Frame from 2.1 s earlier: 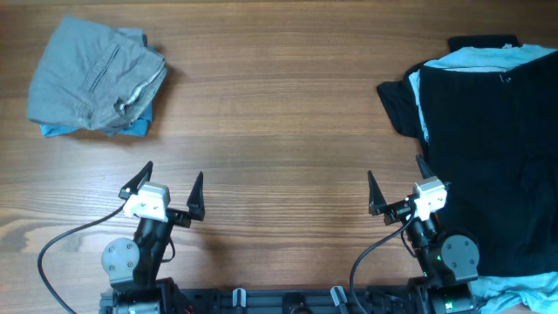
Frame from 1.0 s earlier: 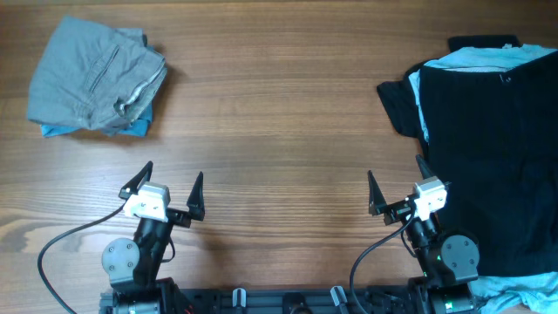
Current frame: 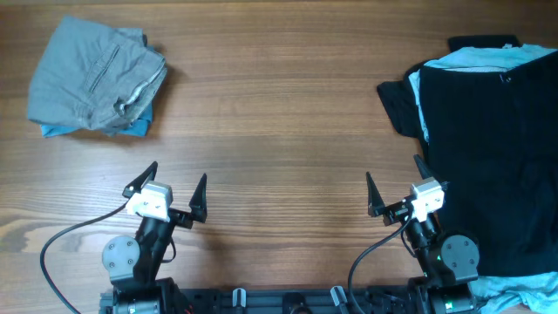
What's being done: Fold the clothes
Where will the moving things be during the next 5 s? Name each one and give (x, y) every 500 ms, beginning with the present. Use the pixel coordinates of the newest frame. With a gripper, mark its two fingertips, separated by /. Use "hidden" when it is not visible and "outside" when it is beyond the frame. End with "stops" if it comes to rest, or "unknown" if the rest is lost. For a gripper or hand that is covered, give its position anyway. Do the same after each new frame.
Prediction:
black shorts: (500, 167) (500, 167) (500, 167) (501, 168) (502, 164) (440, 151) (349, 151) (322, 152) (274, 155) (256, 156) (250, 150)
robot's left gripper: (159, 163)/(203, 175) (147, 143)/(196, 159) (147, 108)/(188, 103) (149, 111)/(190, 106) (154, 116)/(193, 108) (123, 105)/(174, 107) (188, 102)/(230, 107) (252, 110)/(277, 120) (177, 146)/(177, 146) (222, 95)/(225, 95) (180, 84)/(182, 83)
robot's right gripper: (368, 173)/(414, 156) (376, 158)/(424, 139) (383, 71)/(421, 77) (416, 97)/(437, 103) (440, 103)/(441, 103) (306, 74)/(313, 70) (346, 47)/(394, 52) (363, 71)/(404, 85) (362, 75)/(403, 86) (374, 106)/(376, 107) (360, 136)/(366, 137)

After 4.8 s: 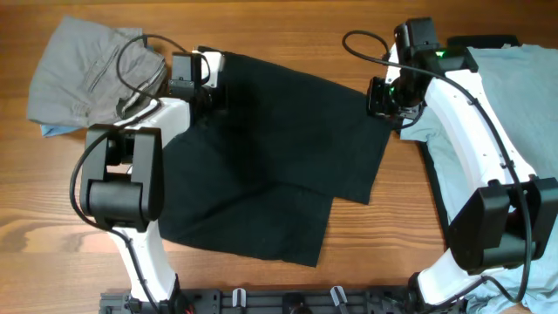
black shorts: (256, 156) (239, 142) (237, 140) (237, 140) (242, 141) (269, 149) (281, 155) (274, 148) (274, 148) (272, 147) (272, 136)
robot's left gripper: (226, 92)/(227, 93) (199, 77)/(216, 72) (155, 61)/(184, 58) (153, 67)/(185, 64) (152, 70)/(186, 66) (204, 94)/(208, 94) (185, 98)/(185, 98) (169, 78)/(181, 75) (160, 180)/(180, 172) (176, 222)/(193, 209) (195, 253)/(202, 243)
robot's right gripper: (372, 112)/(375, 113) (323, 162)/(341, 162) (340, 189)/(340, 189) (309, 194)/(334, 191) (330, 206)/(331, 206) (394, 201)/(395, 201) (393, 217)/(393, 217) (389, 192)/(401, 196) (374, 220)/(395, 234) (375, 224)/(376, 225) (375, 214)/(376, 215)

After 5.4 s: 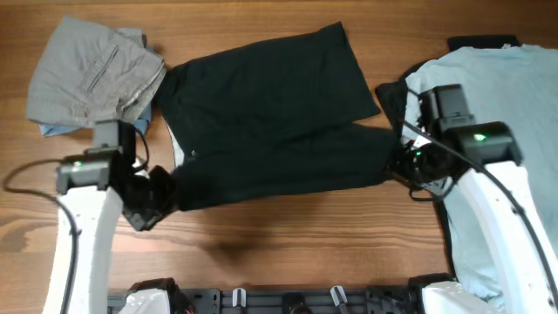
black shorts: (271, 121) (266, 109) (262, 99) (260, 96) (267, 113) (274, 124) (276, 124) (276, 124) (276, 119) (268, 122) (285, 138)
robot's left gripper: (178, 208)/(178, 208) (150, 144)/(150, 144) (140, 126)/(172, 99) (170, 158)/(198, 139) (180, 178)/(181, 178) (135, 99)/(152, 90) (155, 99)/(169, 92) (170, 104)/(181, 98) (166, 90)/(166, 90) (139, 102)/(139, 102) (123, 141)/(123, 141)
robot's right gripper: (394, 173)/(395, 174) (383, 88)/(384, 89) (365, 89)/(396, 101) (357, 110)/(392, 120) (373, 154)/(373, 154) (380, 57)/(405, 63) (359, 68)/(385, 73) (338, 56)/(357, 58) (357, 48)/(357, 48) (394, 74)/(394, 74) (392, 93)/(392, 93)

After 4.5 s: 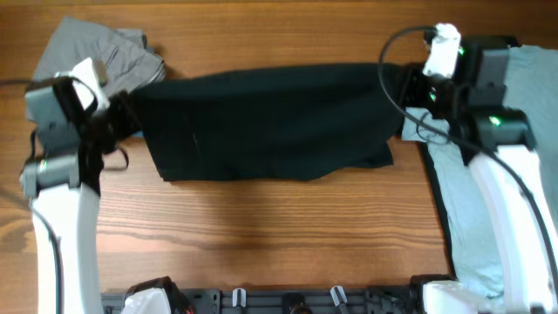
black shorts: (268, 122) (285, 138) (292, 149) (291, 149) (292, 147) (294, 142) (292, 145) (289, 147) (286, 149) (291, 151) (303, 153)
robot's left gripper: (139, 102)/(139, 102) (123, 141)/(123, 141) (187, 168)/(203, 161) (167, 183)/(181, 168) (164, 146)/(164, 146) (136, 144)/(146, 135) (175, 135)/(175, 135) (146, 143)/(146, 143) (192, 141)/(192, 141) (179, 153)/(179, 153) (167, 162)/(196, 148)
robot's right gripper: (394, 74)/(394, 74) (392, 93)/(392, 93) (377, 86)/(377, 86) (377, 86)/(377, 86) (381, 79)/(381, 79) (350, 63)/(370, 64) (367, 92)/(370, 93) (366, 140)/(370, 141) (389, 166)/(391, 167) (395, 188)/(396, 188) (380, 137)/(386, 139)

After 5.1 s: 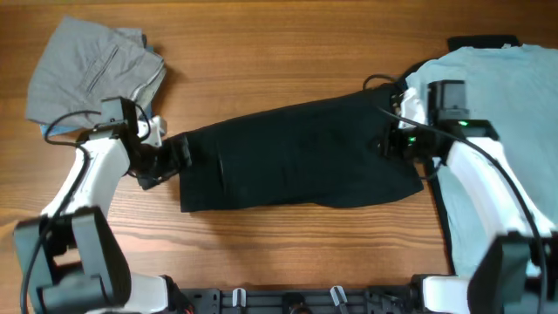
black shorts: (305, 154) (265, 157) (246, 158) (261, 157) (261, 157) (287, 141) (293, 137) (289, 131) (290, 129) (299, 124) (172, 49)
robot's left gripper: (172, 176)/(201, 161) (223, 183)/(223, 183) (204, 122)/(205, 122) (271, 154)/(312, 155) (217, 133)/(217, 133) (239, 146)/(239, 146) (246, 148)/(252, 146) (220, 101)/(220, 101) (259, 170)/(286, 147) (285, 135)/(291, 131) (186, 31)/(186, 31)
robot's right gripper: (368, 145)/(373, 146) (361, 158)/(363, 159) (366, 146)/(368, 146) (359, 144)/(371, 147) (297, 162)/(300, 160) (331, 139)/(332, 139) (339, 139)/(349, 139) (330, 143)/(330, 143) (325, 156)/(325, 156) (324, 157)/(324, 157) (329, 112)/(329, 112)

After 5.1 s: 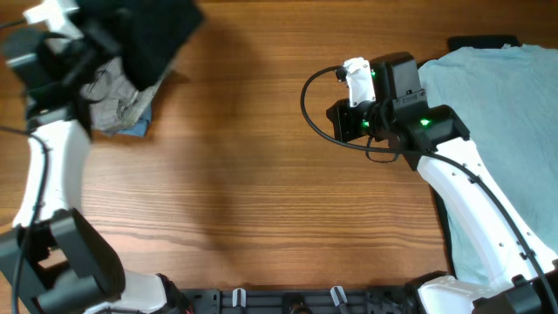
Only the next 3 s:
black shorts: (139, 31) (100, 57) (85, 67) stops
robot's left gripper: (122, 12)/(122, 12) (55, 116)/(68, 86) (136, 131)/(187, 148) (134, 131)/(186, 147) (134, 131)/(186, 147) (134, 131)/(186, 147) (137, 131)/(192, 152)
robot's right gripper: (329, 113)/(329, 113) (330, 117)/(330, 116) (375, 129)/(430, 108) (383, 161)/(440, 131) (350, 186)/(392, 160) stops

